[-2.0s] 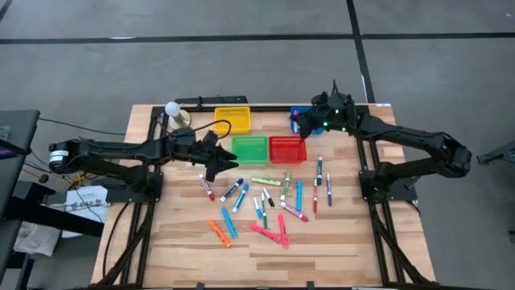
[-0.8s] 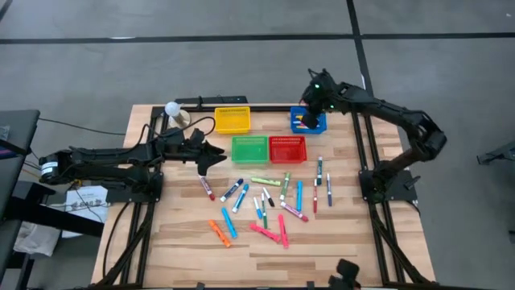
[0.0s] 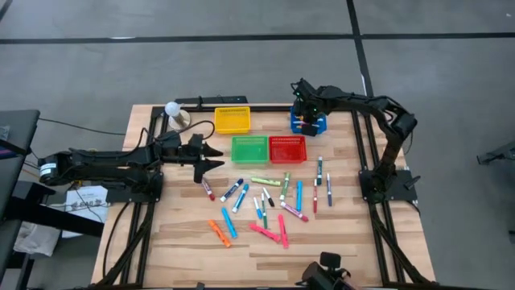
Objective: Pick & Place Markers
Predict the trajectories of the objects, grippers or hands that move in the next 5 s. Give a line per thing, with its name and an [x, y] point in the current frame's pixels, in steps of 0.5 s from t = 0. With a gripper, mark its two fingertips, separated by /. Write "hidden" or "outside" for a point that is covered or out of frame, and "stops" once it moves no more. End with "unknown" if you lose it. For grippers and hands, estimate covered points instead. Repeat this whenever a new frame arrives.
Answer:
robot's left gripper: [224, 155]/[224, 163] [216, 156]/[216, 164] [216, 157]/[215, 165] [216, 157]/[215, 165] [216, 159]/[215, 167] [216, 159]/[215, 167] [216, 159]/[215, 167] [216, 164]/[214, 172] stops
robot's right gripper: [307, 120]/[307, 118] [304, 120]/[304, 118] [302, 123]/[303, 120] [304, 120]/[305, 111] [298, 129]/[300, 121] [299, 160]/[300, 152] [283, 195]/[284, 186] [265, 205]/[269, 196] [261, 207]/[265, 200] [259, 202]/[264, 196] [264, 200]/[270, 194]

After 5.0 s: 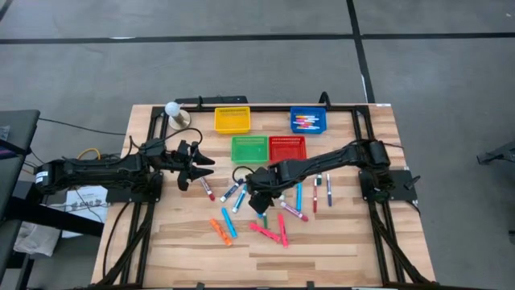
robot's right gripper: [264, 200]/[270, 194] [266, 200]/[271, 195] [266, 200]/[272, 195] [268, 203]/[274, 197] [269, 202]/[274, 198] [270, 200]/[272, 199] [264, 197]/[266, 196] [267, 195]/[268, 193] [277, 195]/[277, 193] [279, 170]/[280, 168] [302, 119]/[303, 117]

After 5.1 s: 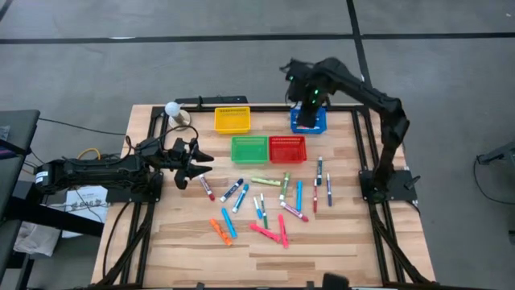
short white marker with black cap: hidden [311, 92] [309, 105] [308, 110] [308, 113] [307, 115] hidden [306, 121] stops
robot's right gripper: [306, 113]/[307, 111] [317, 100]/[318, 98] [312, 110]/[312, 108] [312, 119]/[312, 117] [309, 117]/[310, 115] [311, 120]/[311, 118] [310, 123]/[310, 121] [308, 124]/[309, 118] [306, 117]/[307, 109] [292, 123]/[294, 117] [290, 122]/[292, 115]

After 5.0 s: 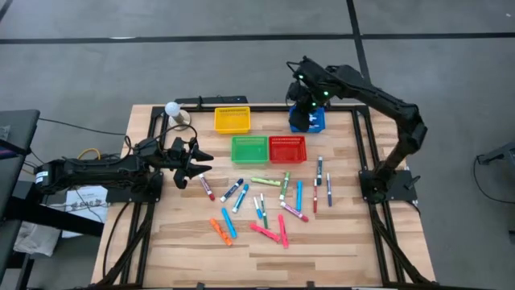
robot's left gripper: [214, 159]/[212, 168] [214, 159]/[212, 167] [214, 159]/[210, 167] [210, 168]/[204, 176] [230, 177]/[223, 186] [256, 194]/[252, 202] [261, 203]/[261, 208] [264, 188]/[265, 190] [263, 197]/[266, 197] [273, 208]/[279, 209] [272, 209]/[278, 208]
robot's right gripper: [290, 122]/[292, 115] [287, 130]/[290, 122] [283, 149]/[286, 140] [294, 149]/[296, 141] [315, 152]/[317, 145] [332, 158]/[332, 150] [340, 161]/[339, 153] [343, 162]/[342, 155] [338, 159]/[338, 152] [334, 164]/[333, 157] [334, 165]/[333, 157]

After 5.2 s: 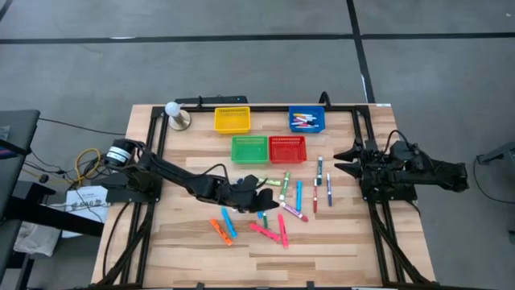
robot's left gripper: [273, 207]/[279, 206] [271, 205]/[276, 202] [259, 195]/[267, 193] [253, 202]/[262, 200] [250, 203]/[259, 201] [249, 205]/[258, 203] [248, 206]/[257, 204] [248, 208]/[257, 206] [250, 208]/[259, 206] [249, 209]/[258, 207] [247, 212]/[256, 209]

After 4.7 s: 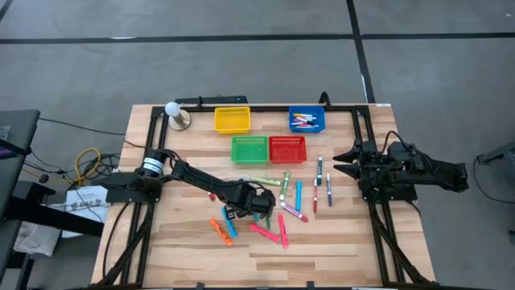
short white marker with light blue cap: [255, 210] [253, 212] [252, 212] [251, 212] [251, 212] [251, 212] [251, 212] [251, 212] hidden [273, 171] [284, 153]
robot's left gripper: [248, 212]/[257, 209] [247, 212]/[256, 210] [249, 210]/[258, 207] [249, 209]/[258, 208] [249, 211]/[258, 210] [244, 214]/[253, 213] [245, 212]/[247, 212] [246, 209]/[249, 209] [254, 194]/[257, 194] [277, 168]/[279, 168] [284, 150]/[286, 149]
robot's right gripper: [333, 166]/[332, 159] [333, 166]/[332, 159] [333, 166]/[332, 159] [333, 166]/[332, 159] [333, 166]/[332, 159] [333, 166]/[332, 159] [333, 166]/[332, 159] [333, 166]/[332, 159] [333, 165]/[332, 159] [337, 153]/[335, 148] [321, 158]/[319, 153]

